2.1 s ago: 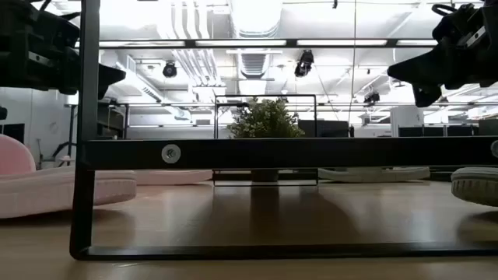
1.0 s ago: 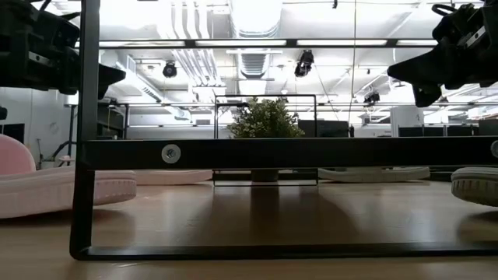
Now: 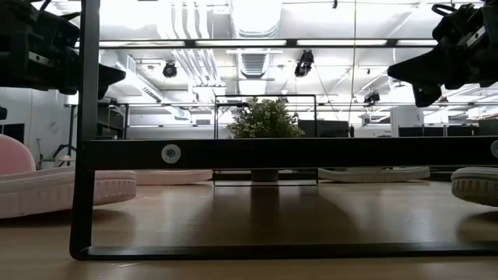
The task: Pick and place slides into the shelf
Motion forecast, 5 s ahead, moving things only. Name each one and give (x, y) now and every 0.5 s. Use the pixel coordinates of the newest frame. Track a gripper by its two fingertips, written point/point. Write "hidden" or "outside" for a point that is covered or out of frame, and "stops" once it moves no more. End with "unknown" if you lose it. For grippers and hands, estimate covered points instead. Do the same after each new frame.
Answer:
robot's left gripper: (123, 82)/(123, 82) (123, 82)/(123, 82) (123, 82)/(123, 82) (124, 83)/(124, 83) (126, 84)/(126, 84) (126, 84)/(126, 84) (126, 83)/(126, 83) (130, 84)/(130, 84) (135, 92)/(135, 92) (137, 81)/(137, 81) (136, 59)/(136, 59)
robot's right gripper: (387, 76)/(387, 76) (387, 76)/(387, 76) (387, 76)/(387, 76) (387, 72)/(387, 72) (386, 64)/(386, 64) (386, 61)/(386, 61) (383, 65)/(383, 65) (382, 65)/(382, 65) (378, 68)/(378, 69) (395, 86)/(399, 93) (394, 107)/(403, 122)

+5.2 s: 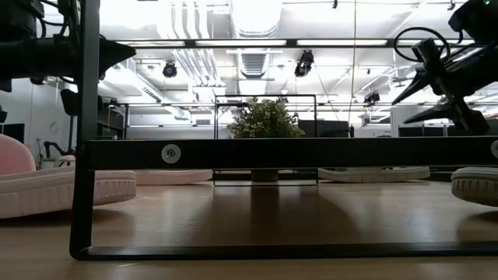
beige slide sandal: (373, 170) (373, 170) (373, 170) (373, 170) (373, 170) (373, 170) (373, 170) (373, 170) (374, 169) (375, 164) (377, 144)
robot's right gripper: (393, 110)/(404, 126) (380, 116)/(390, 131) (363, 122)/(373, 136) (366, 128)/(377, 139) (367, 137)/(379, 148) (366, 143)/(377, 154) (360, 146)/(371, 157) (357, 148)/(369, 160) (356, 150)/(362, 158) (359, 154)/(359, 154) (353, 133)/(353, 133)

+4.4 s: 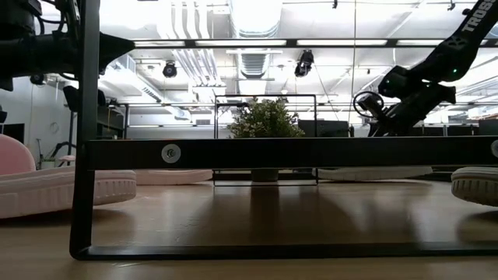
beige slide sandal: (374, 168) (377, 148) (379, 128) (383, 104) (375, 78) (349, 60) (316, 60) (289, 76) (277, 92) (270, 103) (265, 112)
robot's left gripper: (137, 52)/(137, 52) (137, 57)/(137, 57) (141, 67)/(141, 67) stops
robot's right gripper: (359, 154)/(360, 155) (354, 138)/(354, 138) (364, 116)/(364, 116) (371, 84)/(371, 84) (363, 49)/(363, 49) (334, 32)/(334, 32) (302, 31)/(302, 31) (273, 49)/(273, 49) (266, 68)/(266, 68) (260, 78)/(260, 78) (255, 87)/(255, 87)

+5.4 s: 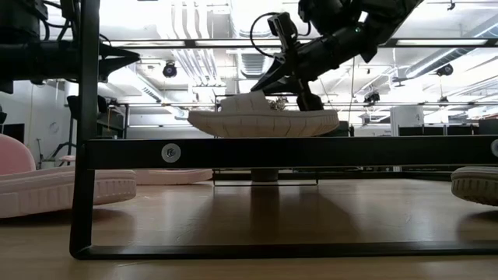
beige slide sandal: (262, 119) (255, 128) (257, 133) (263, 142) (263, 142) (263, 142) (262, 146) stops
black metal shoe rack: (284, 140) (284, 140) (285, 139) (296, 136) (296, 136) (302, 135) (306, 133) stops
robot's right gripper: (250, 94)/(250, 94) (245, 105)/(245, 105) (250, 112)/(250, 112) (255, 121)/(255, 121) (255, 121)/(255, 121) (256, 121)/(258, 125) (254, 119)/(260, 128) (256, 122)/(266, 136) (259, 116)/(270, 132) (270, 112)/(282, 127) (296, 92)/(308, 108)

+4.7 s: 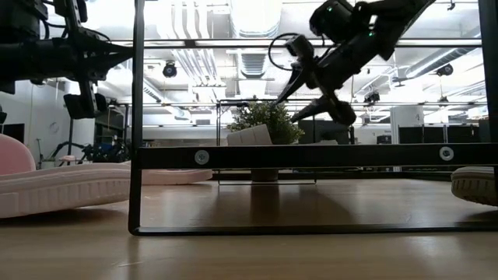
robot's left gripper: (137, 61)/(137, 61) (139, 72)/(139, 72) (138, 67)/(138, 67) (140, 54)/(140, 54) (143, 64)/(143, 64) (144, 55)/(144, 55) (144, 50)/(144, 50) stops
robot's right gripper: (281, 105)/(293, 121) (305, 92)/(317, 109) (336, 86)/(350, 106) (384, 67)/(396, 93) (434, 56)/(445, 88) (469, 61)/(483, 92) outside outside outside outside outside

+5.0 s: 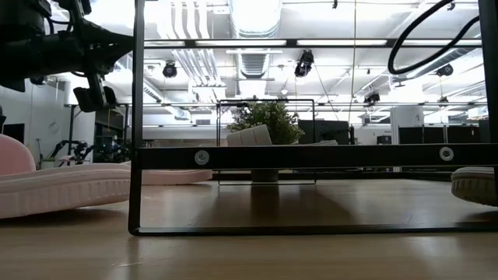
beige slide sandal: (479, 186) (478, 189) (475, 178) (472, 167) (468, 156) (445, 132) (422, 109) (393, 90) (368, 87) (343, 99) (306, 113)
robot's right gripper: outside outside outside outside outside (471, 84)/(472, 85) (417, 71)/(417, 72) (368, 67)/(368, 67) (341, 59)/(341, 60) (317, 74)/(318, 74) (284, 90)/(284, 91)

